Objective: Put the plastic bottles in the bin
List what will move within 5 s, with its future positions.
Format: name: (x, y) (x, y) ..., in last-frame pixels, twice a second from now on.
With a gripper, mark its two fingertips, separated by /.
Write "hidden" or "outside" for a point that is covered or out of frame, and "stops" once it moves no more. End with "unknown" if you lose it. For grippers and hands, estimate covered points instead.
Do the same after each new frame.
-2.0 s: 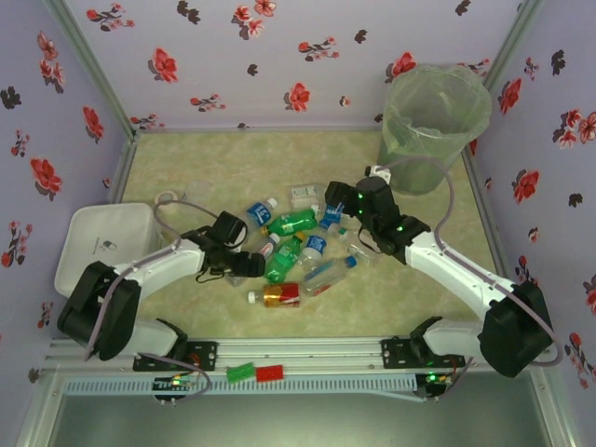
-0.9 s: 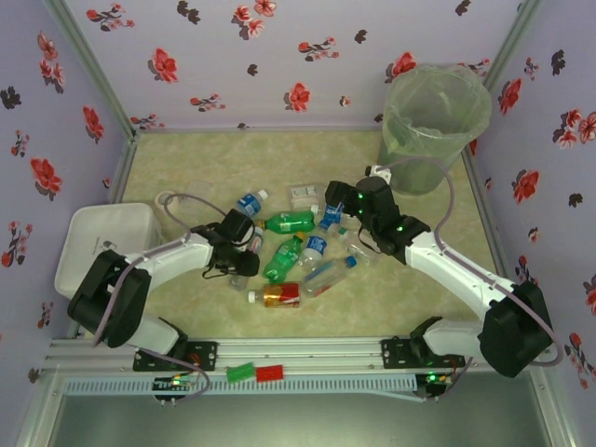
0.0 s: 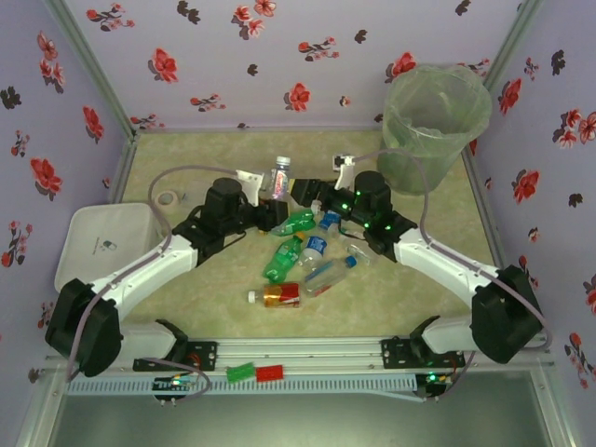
clear bottle with purple label: (277, 194) (292, 203) (313, 179) (335, 155) (352, 136) hidden hidden (415, 115) hidden (415, 120) (415, 120)
robot's left gripper: (280, 203)/(289, 205) (293, 213)/(302, 216) (293, 215)/(305, 219) (284, 214)/(308, 222) (207, 222)/(235, 213) (196, 230)/(223, 217) (194, 232)/(221, 217) (197, 231)/(224, 217) (203, 210)/(232, 198) (221, 205)/(251, 200) (235, 220)/(263, 220)
robot's right gripper: (292, 182)/(313, 182) (286, 187)/(302, 186) (288, 187)/(298, 187) (303, 179)/(316, 179) (364, 92)/(380, 94) (434, 37)/(455, 42) (420, 79)/(441, 83) (415, 77)/(450, 86) (387, 86)/(426, 94) (347, 164)/(380, 170) (341, 182)/(371, 190)

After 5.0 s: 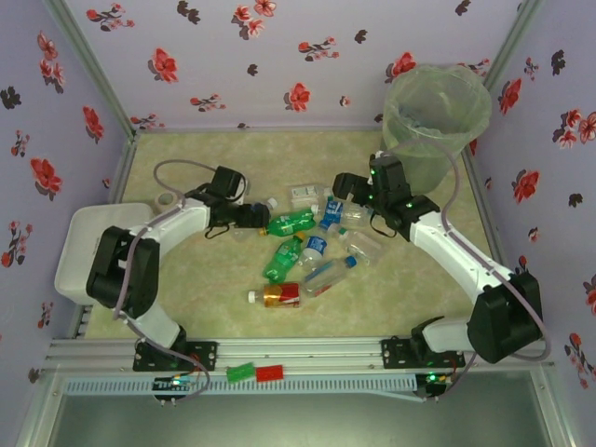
blue-label bottle with white cap: (254, 219) (251, 217) (248, 212) (248, 208) (266, 202) (284, 197) (288, 196) (304, 192) (355, 154) (414, 103) (437, 87)
robot's left gripper: (234, 219)/(263, 219) (234, 227)/(261, 227) (236, 226)/(254, 226) (234, 216)/(252, 216) (268, 205)/(283, 208) (282, 204)/(296, 208) (284, 206)/(298, 210) (281, 203)/(304, 210) (244, 200)/(273, 200) (234, 210)/(261, 203) (233, 212)/(260, 203)
robot's right gripper: (341, 183)/(372, 191) (336, 183)/(366, 191) (334, 185)/(363, 192) (327, 179)/(354, 188) (298, 174)/(319, 179) (281, 187)/(300, 190) (282, 188)/(292, 190) (292, 186)/(303, 188) (343, 148)/(357, 151) (413, 85)/(432, 90) (440, 66)/(460, 71)

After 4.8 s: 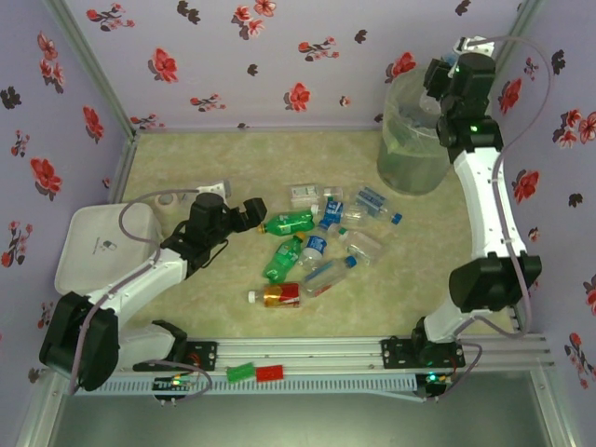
blue-label bottle with white cap: (441, 82) (432, 94) (424, 107) (420, 111) stops
clear bottle with green neck band: (357, 242) (357, 242) (357, 242) (357, 242) (357, 242) (357, 242) (357, 242) (355, 239) (354, 234) (347, 215) (372, 154)
robot's left gripper: (233, 211)/(260, 203) (233, 216)/(260, 206) (233, 217)/(259, 208) (244, 216)/(269, 207) (249, 218)/(273, 208) (257, 214)/(280, 203) (258, 212)/(281, 200) (258, 211)/(281, 200) (256, 210)/(278, 198) (249, 208)/(272, 196) (245, 209)/(269, 198)
robot's right gripper: (441, 65)/(461, 71) (435, 88)/(454, 94) (432, 79)/(469, 89) (386, 137)/(422, 144) (348, 218)/(380, 219) (348, 240)/(379, 235) (348, 250)/(377, 243) (347, 256)/(369, 249) (348, 246)/(364, 240) (339, 224)/(355, 218) (359, 159)/(376, 159)

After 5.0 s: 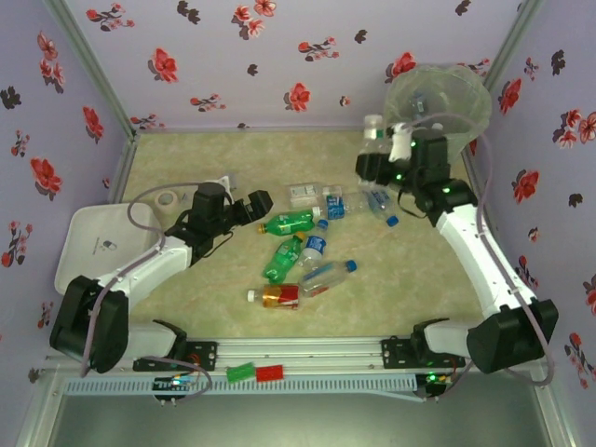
clear bottle with green neck band: (372, 154) (395, 140) (417, 127) (430, 119) hidden (430, 128) stops
robot's left gripper: (245, 209)/(269, 198) (244, 212)/(268, 202) (242, 217)/(267, 208) (238, 219)/(263, 212) (241, 209)/(269, 210) (269, 187)/(295, 199) (285, 183)/(307, 198) (299, 188)/(319, 204) (300, 185)/(319, 202) (294, 188)/(314, 206) (293, 189)/(309, 204)
robot's right gripper: (358, 161)/(375, 160) (415, 84)/(432, 91) (425, 90)/(442, 98) (422, 80)/(452, 96) (380, 113)/(414, 124) (364, 179)/(395, 189) (369, 199)/(399, 210) (370, 198)/(399, 210) (370, 197)/(399, 210) (363, 199)/(390, 211) (362, 197)/(389, 209)

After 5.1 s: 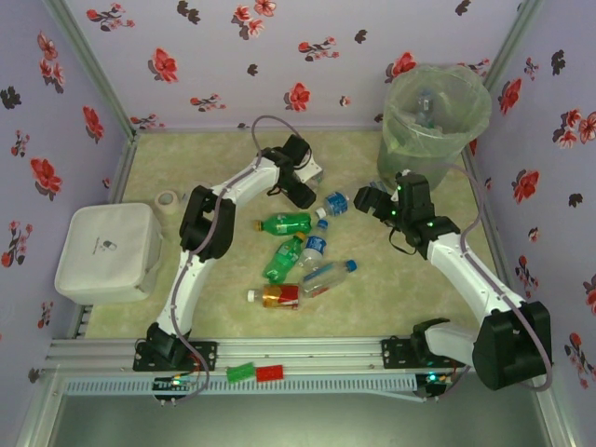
clear square bottle with white label: (306, 186) (305, 183) (304, 183) (302, 183) (303, 189) (308, 178) (359, 128) (414, 104) (440, 103) (436, 119) hidden
robot's left gripper: (294, 189)/(308, 202) (295, 188)/(308, 197) (292, 189)/(306, 195) (294, 191)/(307, 198) (297, 199)/(310, 207) (290, 195)/(313, 207) (282, 186)/(307, 194) (278, 199)/(302, 200) (274, 217)/(298, 216) (268, 210)/(293, 212) (257, 215)/(285, 217)
robot's right gripper: (362, 197)/(389, 209) (353, 193)/(378, 206) (333, 174)/(352, 184) (299, 182)/(317, 188) (294, 182)/(306, 186) (297, 179)/(309, 182) (349, 114)/(361, 121) (425, 79)/(440, 89) (433, 93)/(453, 104) (436, 85)/(468, 102) (378, 139)/(414, 143)

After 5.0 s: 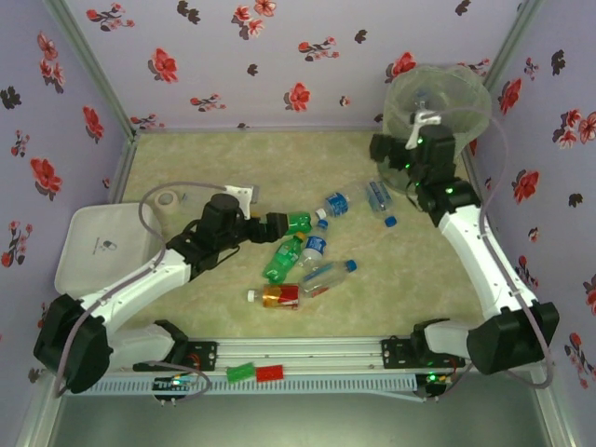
amber bottle with red label: (275, 296) (275, 296) (275, 296) (271, 289) (268, 283) (278, 239) (349, 166) (426, 104) (440, 92) (429, 112) (435, 113)
robot's left gripper: (258, 215)/(285, 217) (208, 208)/(236, 197) (199, 224)/(224, 209) (193, 226)/(216, 209) (194, 224)/(216, 207) (197, 222)/(219, 205) (229, 206)/(254, 197) (255, 208)/(284, 210) (260, 210)/(289, 212) (255, 212)/(284, 213) (256, 225)/(285, 228)
robot's right gripper: (380, 137)/(416, 142) (292, 227)/(318, 209) (278, 303)/(295, 278) (280, 311)/(292, 285) (284, 306)/(289, 292) (281, 254)/(290, 242) (338, 180)/(353, 175) (415, 115)/(431, 119) (426, 90)/(449, 99) (416, 88)/(447, 102) (362, 127)/(396, 133)

